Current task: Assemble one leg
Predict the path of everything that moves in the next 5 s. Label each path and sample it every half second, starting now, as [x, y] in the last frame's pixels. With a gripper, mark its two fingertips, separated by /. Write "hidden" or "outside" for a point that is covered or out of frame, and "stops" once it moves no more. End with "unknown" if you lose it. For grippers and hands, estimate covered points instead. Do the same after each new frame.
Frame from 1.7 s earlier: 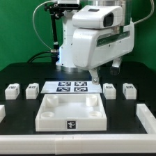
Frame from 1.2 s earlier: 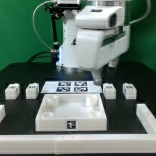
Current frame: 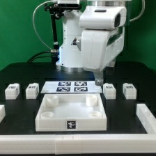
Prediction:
white square tabletop: [71, 112] [71, 112] [71, 112] [73, 113] [75, 114] [79, 116] [98, 120] [110, 122] stops
gripper: [101, 84]/[108, 75] [82, 90]/[80, 81] [71, 103]/[68, 93] [69, 106]/[68, 95] [68, 101]/[68, 100] [68, 101]/[68, 100] [97, 107]/[97, 106] [102, 107]/[102, 106] [102, 112]/[100, 102] [102, 112]/[100, 101] [110, 89]/[117, 81]

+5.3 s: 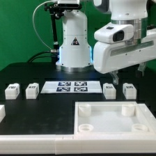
white table leg with tags: [129, 91] [129, 91] [129, 91] [129, 91] [129, 91] [130, 91] [132, 90] [125, 71] [127, 72] [132, 62] [144, 72]
gripper: [119, 84]/[136, 78] [123, 83]/[146, 81] [126, 84]/[149, 82] [124, 85]/[144, 84] [124, 87]/[144, 86] [126, 90]/[141, 89] [129, 90]/[138, 90] [121, 67]/[131, 66] [123, 71]/[134, 70] [126, 56]/[138, 54] [131, 57]/[146, 56]

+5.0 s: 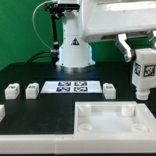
white table leg with tags: [144, 72] [145, 80] [145, 102] [144, 106] [143, 103] [142, 107] [142, 110] [145, 111] stops
gripper: [131, 57]/[146, 56] [136, 70]/[150, 68] [136, 92]/[149, 90] [135, 96]/[148, 94] [133, 93]/[146, 91] [132, 94]/[145, 92] [132, 100]/[145, 98] [125, 101]/[152, 97] [124, 101]/[152, 97] [136, 100]/outside [126, 102]/[155, 95]

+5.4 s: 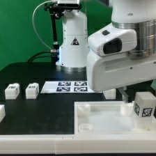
white table leg with tags: [144, 111] [141, 111] [142, 111] [144, 111] [145, 111] [145, 111] [142, 111] [138, 111] [140, 110] [142, 111] [142, 111]
gripper: [128, 102]/[152, 96] [132, 100]/[146, 99] [141, 99]/[153, 102] [143, 98]/outside [131, 98]/outside [127, 105]/outside [133, 103]/[149, 102] [134, 103]/[147, 105] [143, 102]/[149, 106] [131, 102]/outside [129, 106]/outside

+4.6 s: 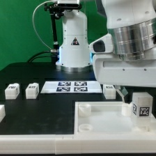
white table leg with tags: [142, 111] [142, 111] [144, 111] [142, 112] [141, 112] [141, 112] [141, 112] [141, 112] [139, 113] [138, 112] [140, 113]
gripper: [130, 103]/outside [131, 107]/outside [139, 106]/outside [135, 106]/[148, 108] [134, 105]/[141, 109] [128, 106]/[154, 109] [128, 106]/outside [133, 106]/[155, 104] [133, 106]/[149, 106] [130, 107]/[145, 106] [134, 104]/[140, 107]

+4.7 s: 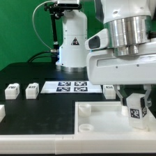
white table leg with tags: [138, 112] [141, 113] [142, 113] stops
gripper: [129, 105]/[143, 106] [138, 104]/[141, 108] [130, 105]/[150, 109] [127, 106]/outside [135, 106]/outside [139, 105]/[151, 108] [146, 106]/[149, 110] [127, 106]/[152, 111] [124, 108]/outside [132, 108]/[147, 109] [139, 105]/[145, 110]

